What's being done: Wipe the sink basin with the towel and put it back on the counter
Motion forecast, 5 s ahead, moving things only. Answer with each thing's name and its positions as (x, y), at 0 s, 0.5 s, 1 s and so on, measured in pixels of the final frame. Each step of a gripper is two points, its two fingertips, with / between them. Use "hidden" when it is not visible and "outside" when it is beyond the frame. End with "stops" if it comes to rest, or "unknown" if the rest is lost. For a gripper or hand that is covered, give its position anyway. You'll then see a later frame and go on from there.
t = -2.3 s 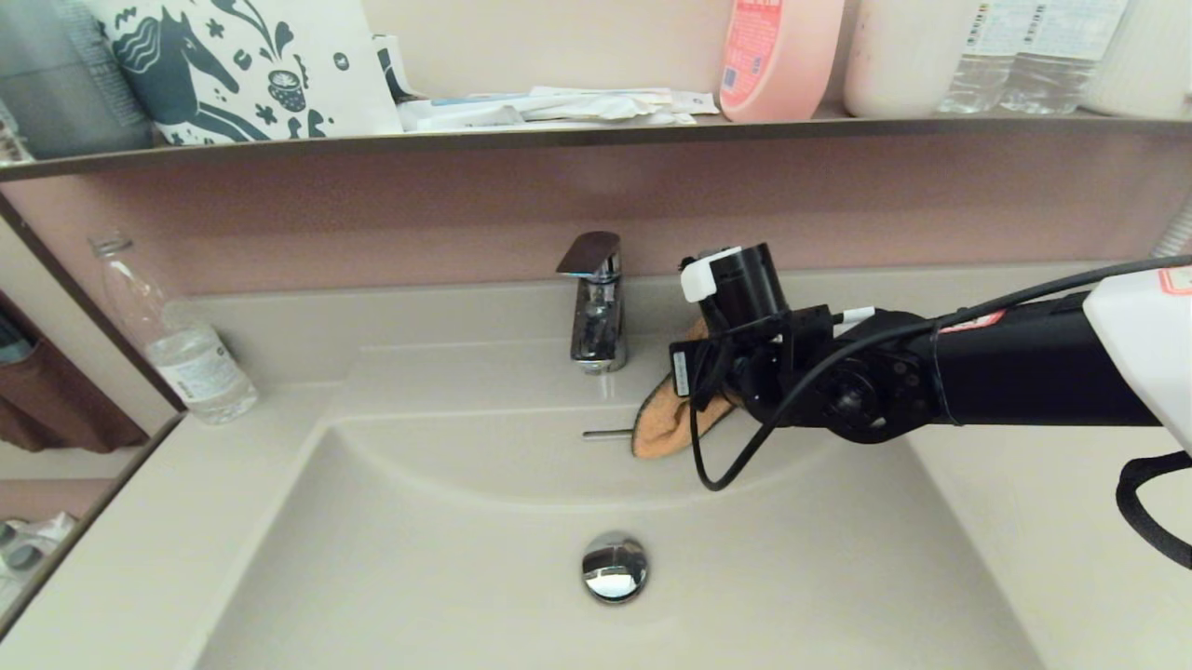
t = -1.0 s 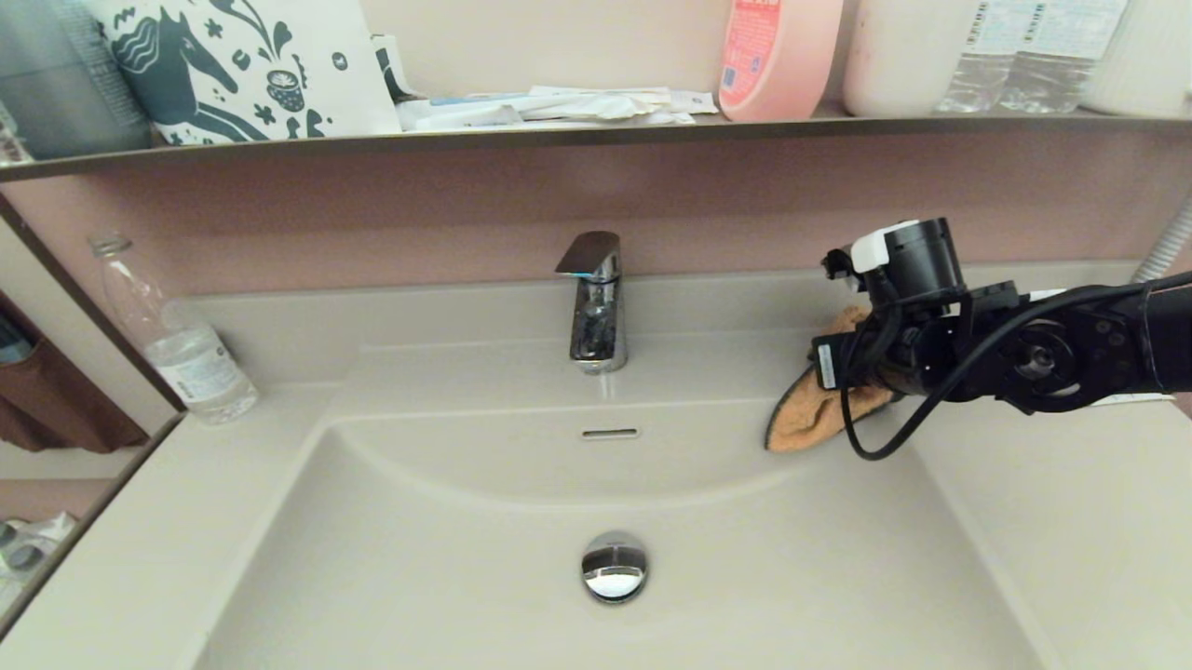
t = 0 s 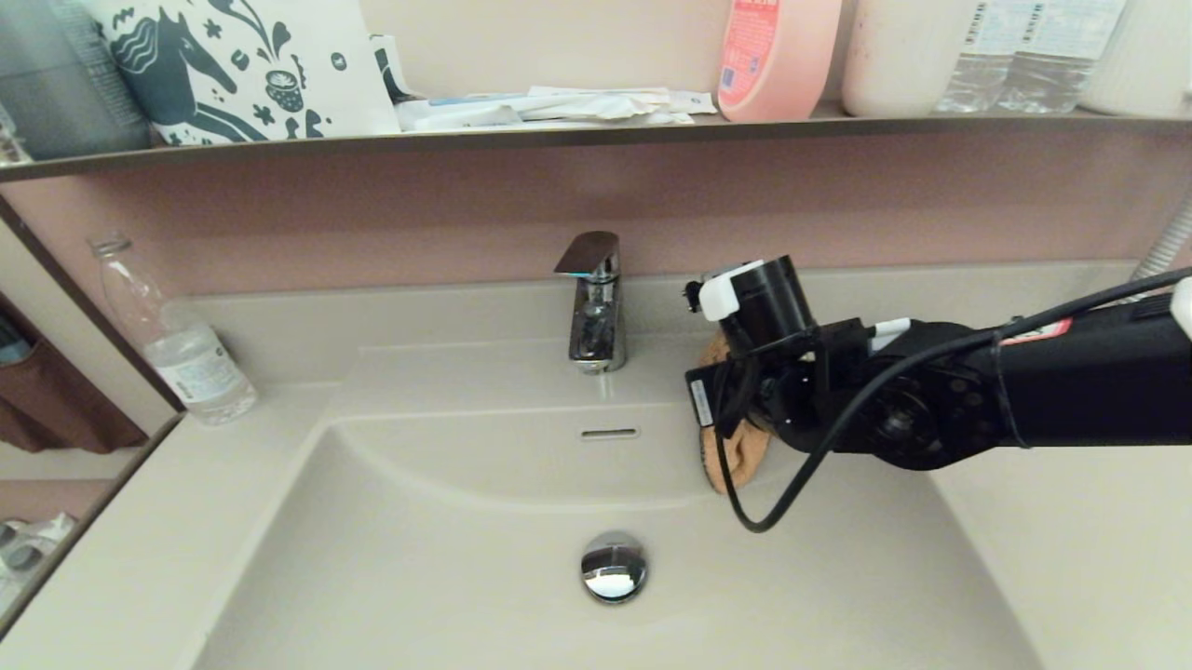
orange towel: (738, 411) (748, 404) (768, 399) (864, 402) (974, 405) (1123, 510) (1172, 596) (1146, 618) (1091, 599) (1036, 555) (993, 479)
robot's right gripper: (708, 371)/(712, 370) (663, 367)/(667, 365) (766, 355)/(771, 354) (841, 367)/(847, 366) (952, 350)/(959, 349) (1140, 503)/(1148, 501) outside (1146, 646)/(1152, 643) (1009, 577)/(1015, 575) (978, 508)/(984, 507) (947, 442)/(952, 442)

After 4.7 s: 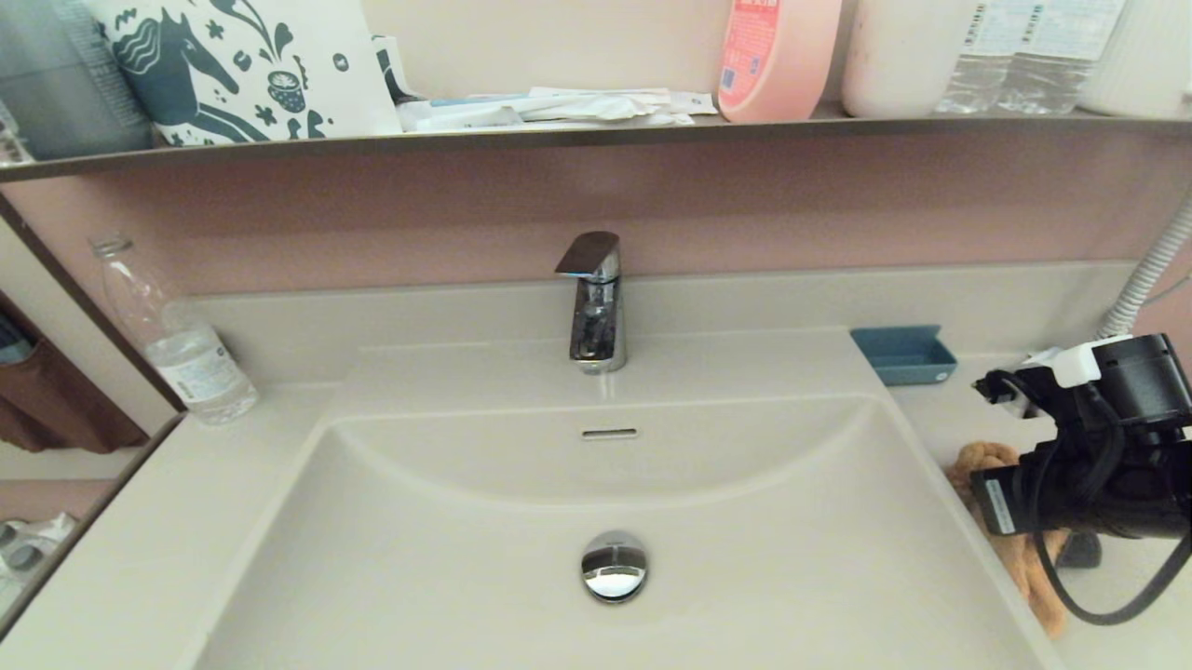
orange towel: (1017, 530) (988, 463) (1059, 538) (1114, 587) (1101, 558) (1059, 519) (1061, 535) (1072, 551) (1116, 572) (1125, 556) (1073, 484)
robot's right gripper: (960, 486)/(965, 485) (947, 421)/(952, 421) (977, 480)/(983, 479) (1105, 587)/(1111, 585) (1072, 528)/(1078, 527) (978, 447)/(984, 447) (958, 427)/(963, 428) (1038, 553)/(1044, 552) (1150, 611)/(1157, 609) (1094, 529)/(1101, 529) (1007, 440)/(1012, 440)

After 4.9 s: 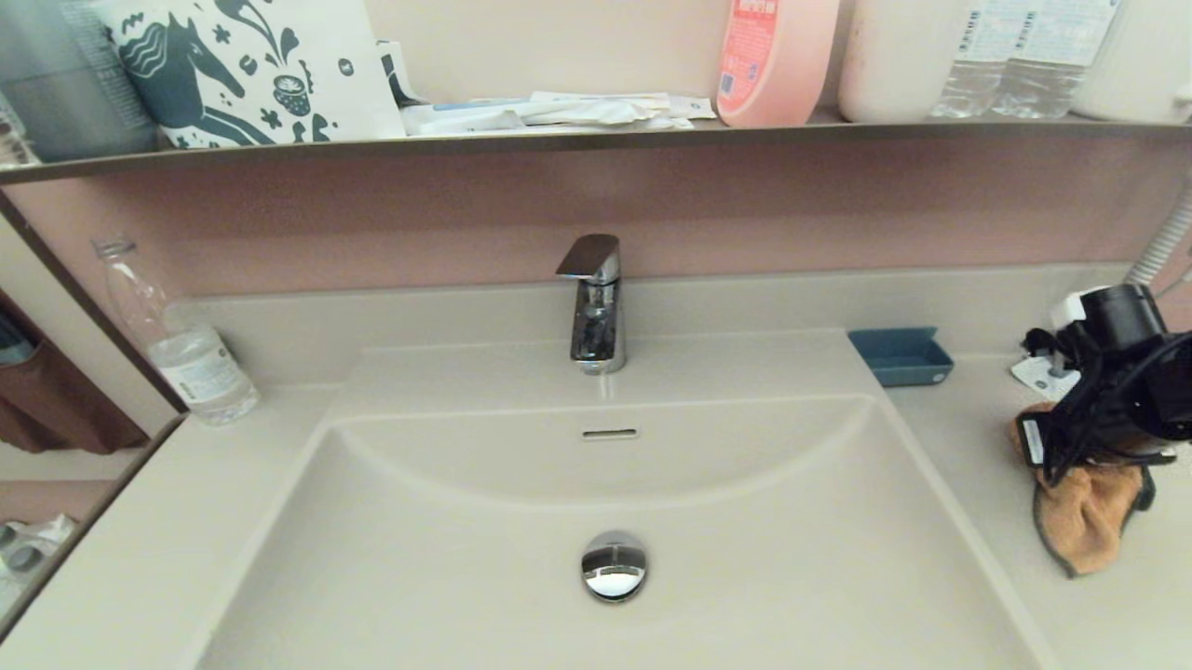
orange towel: (1080, 490) (1052, 469) (1128, 510) (1183, 540) hidden (1183, 553) stops
robot's right gripper: (1025, 461)/(1030, 461) (1002, 433)/(1008, 433) (1139, 446)/(1147, 447) outside outside outside outside outside outside outside outside

